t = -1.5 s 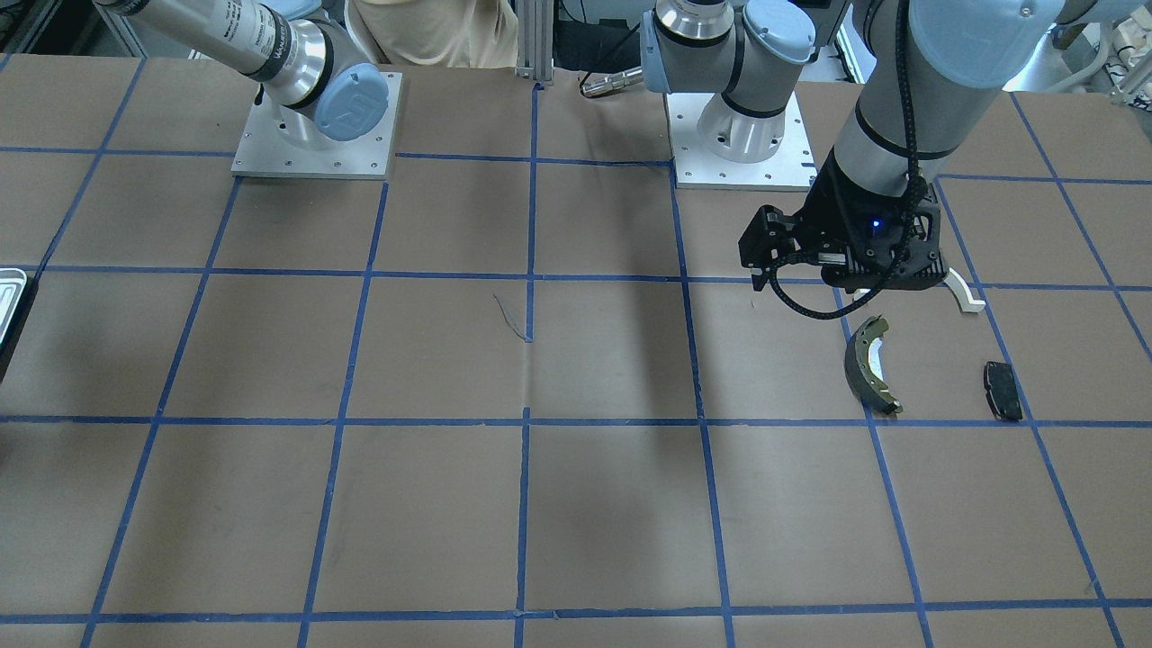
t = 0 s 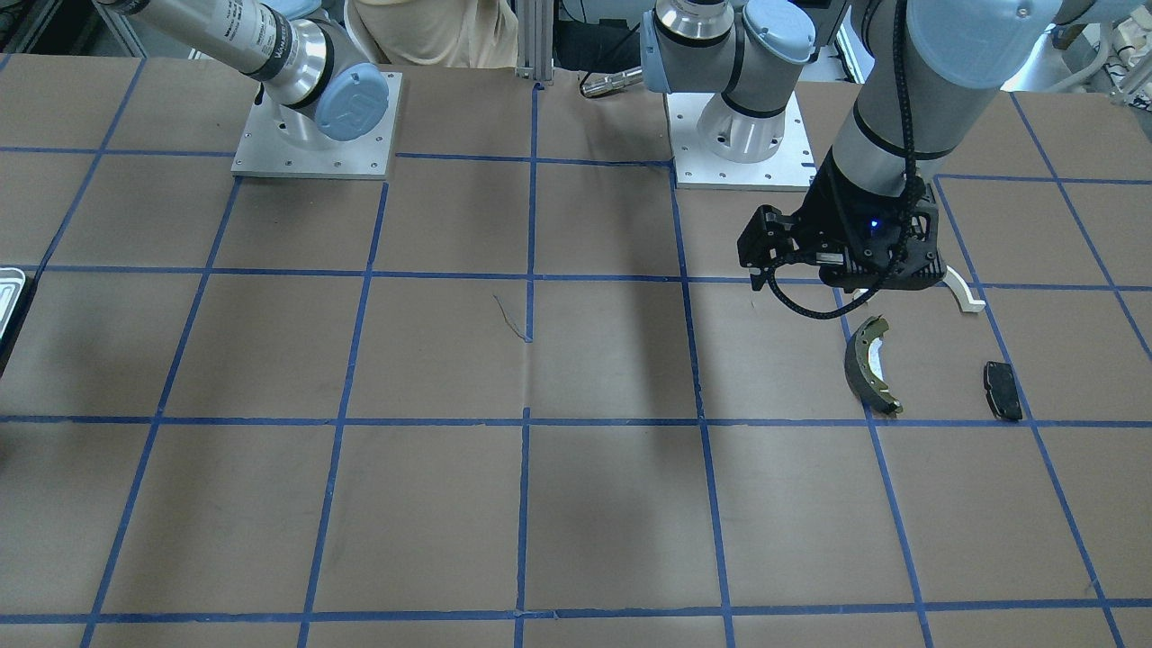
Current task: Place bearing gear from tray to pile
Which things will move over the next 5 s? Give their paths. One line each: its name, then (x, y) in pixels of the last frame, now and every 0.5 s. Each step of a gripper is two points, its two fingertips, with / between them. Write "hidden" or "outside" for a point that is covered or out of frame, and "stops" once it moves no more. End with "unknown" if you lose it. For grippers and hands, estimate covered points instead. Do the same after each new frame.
robot's left gripper: (838, 286)/(756, 284) (838, 287)/(756, 284) (837, 286)/(755, 284) (837, 287)/(756, 285) (838, 287)/(756, 285) (838, 286)/(756, 284) (842, 286)/(759, 283) (847, 288)/(764, 285) (862, 290)/(778, 288) (877, 293)/(794, 293) (877, 300)/(794, 301)
robot's right gripper: outside outside outside outside outside outside outside outside (304, 440)/(283, 439) (543, 402)/(525, 405) (610, 383)/(589, 387)

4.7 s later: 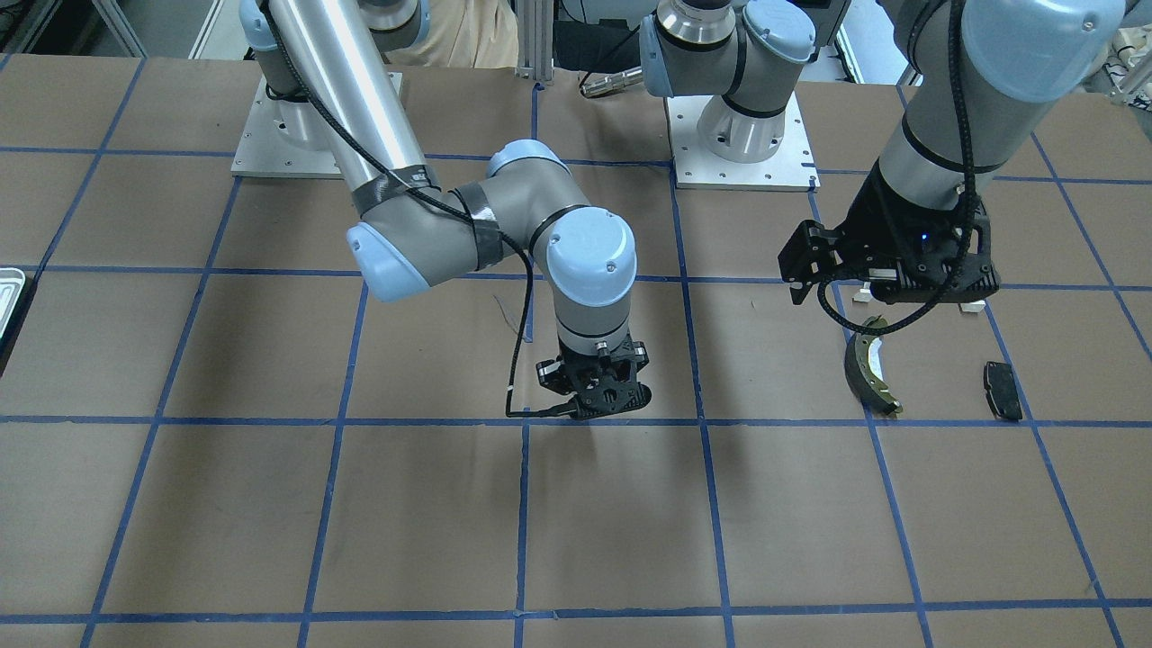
robot's left gripper: (878, 297)/(795, 297) (875, 306)/(793, 307) (845, 319)/(767, 323) (739, 349)/(666, 354) (671, 379)/(605, 381) (645, 378)/(592, 378) (640, 377)/(592, 377) (636, 380)/(594, 380) (632, 381)/(597, 381) (625, 390)/(609, 389) (710, 418)/(693, 417)
robot's right gripper: (597, 388)/(580, 391) (601, 395)/(563, 402) (399, 422)/(322, 424) (119, 412)/(35, 410) outside outside outside outside outside outside outside

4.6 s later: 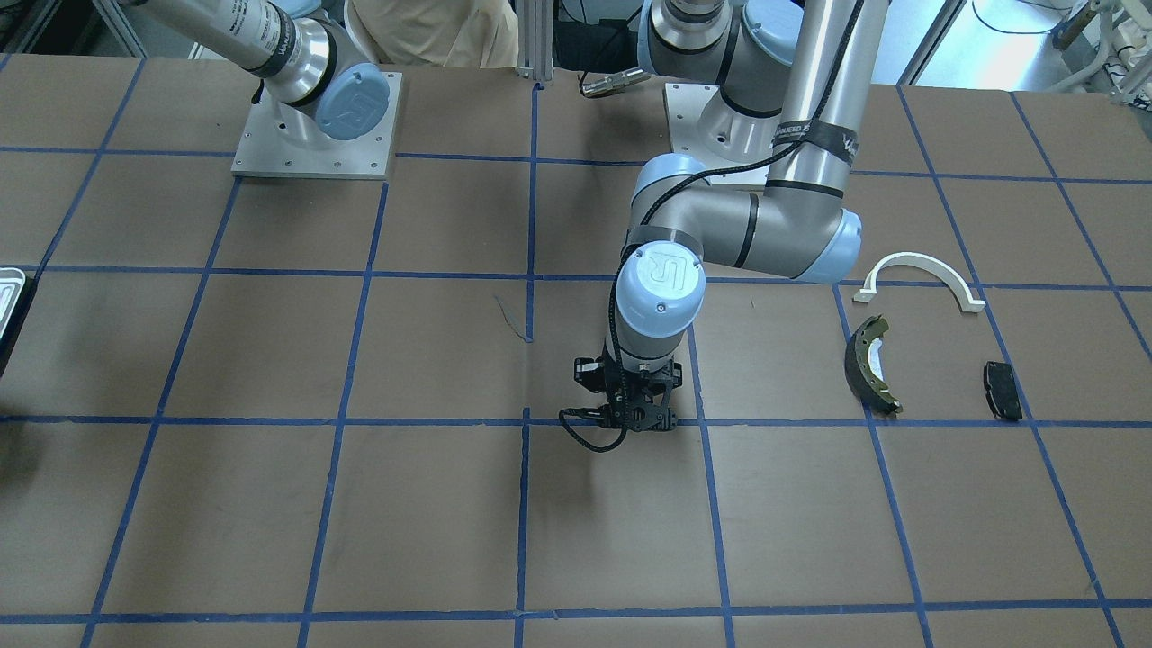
robot's left gripper: (629, 395)/(613, 394) (744, 419)/(727, 419) (915, 393)/(898, 393) (953, 368)/(939, 367) (927, 363)/(913, 362) (918, 367)/(905, 366) (922, 364)/(901, 362) (974, 370)/(914, 368) (851, 390)/(783, 395) (689, 395)/(619, 393) (617, 396)/(554, 387)
robot's right gripper: outside outside (88, 405)/(65, 406) (397, 395)/(377, 396) (570, 366)/(554, 367) (577, 372)/(529, 374) (436, 375)/(349, 380) (311, 313)/(212, 319) (314, 273)/(219, 278) (300, 262)/(202, 269) (289, 249)/(189, 256)

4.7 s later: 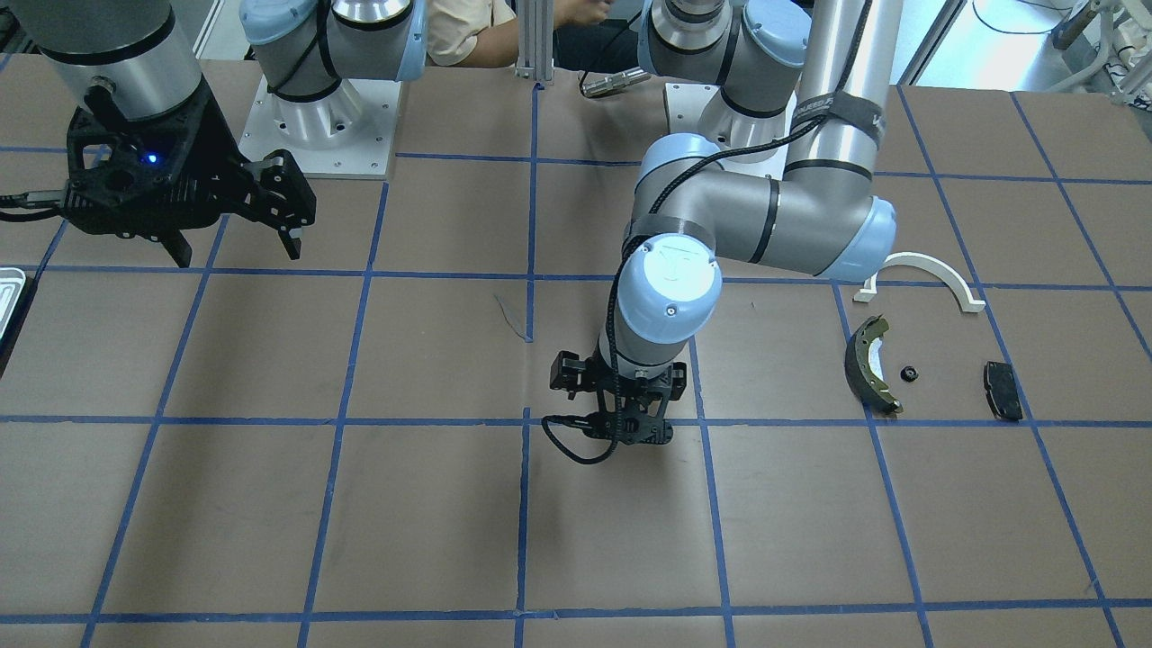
robot's left gripper: (644, 397)/(577, 391) (608, 391)/(548, 381) (598, 384)/(553, 376) (593, 377)/(560, 371) (581, 378)/(572, 376) (616, 399)/(605, 398) (805, 413)/(793, 413) (966, 383)/(956, 383) (962, 356)/(954, 358) (938, 355)/(930, 356) (931, 360)/(923, 361)

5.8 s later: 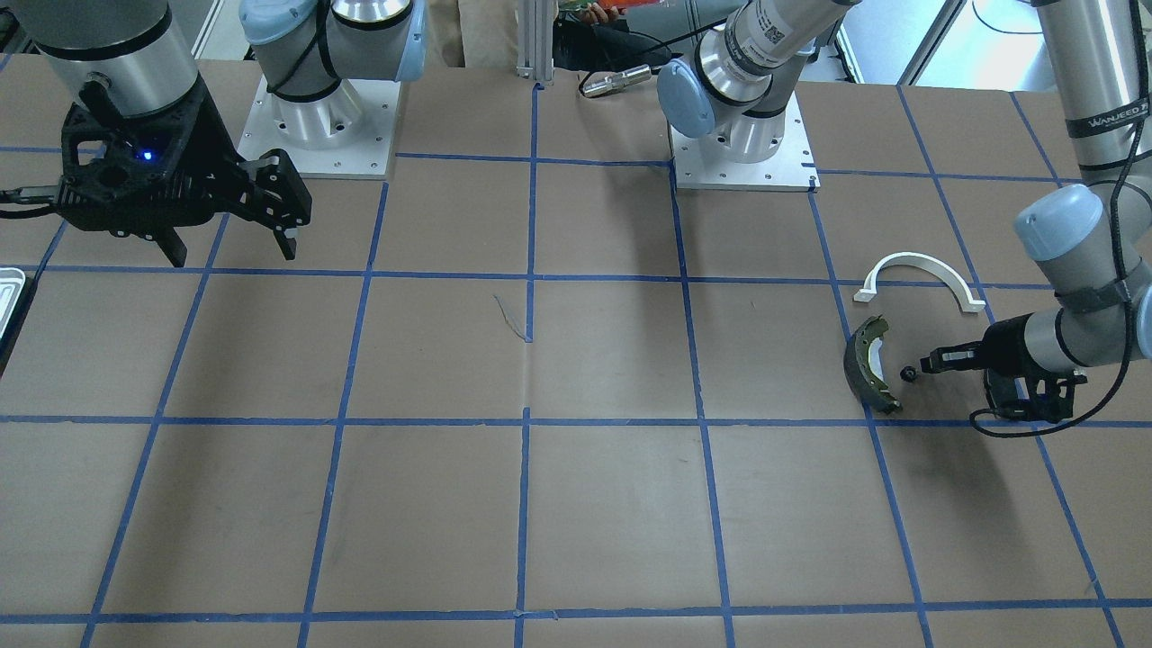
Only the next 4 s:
robot's left gripper: (929, 363)/(920, 364) (932, 364)/(917, 365) (936, 369)/(918, 370) (980, 374)/(935, 372) (976, 369)/(899, 364) (888, 329)/(802, 315) (812, 292)/(730, 274) (807, 252)/(726, 235) (825, 236)/(745, 223)

